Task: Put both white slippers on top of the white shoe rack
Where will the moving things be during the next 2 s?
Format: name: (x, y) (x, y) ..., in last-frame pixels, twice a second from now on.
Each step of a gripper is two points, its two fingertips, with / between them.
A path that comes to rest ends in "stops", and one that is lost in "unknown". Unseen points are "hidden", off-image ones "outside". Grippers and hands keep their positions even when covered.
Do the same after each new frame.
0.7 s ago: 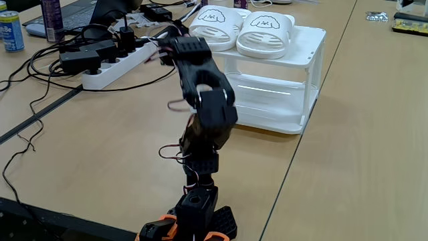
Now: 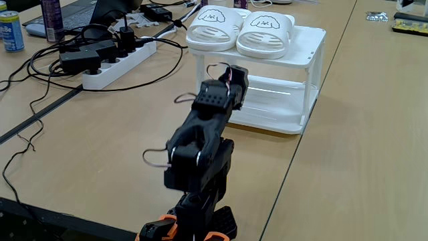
gripper: (244, 76)/(244, 77) (243, 35)/(243, 35) (217, 7)/(217, 7) (196, 42)/(196, 41) (195, 43)/(195, 42)

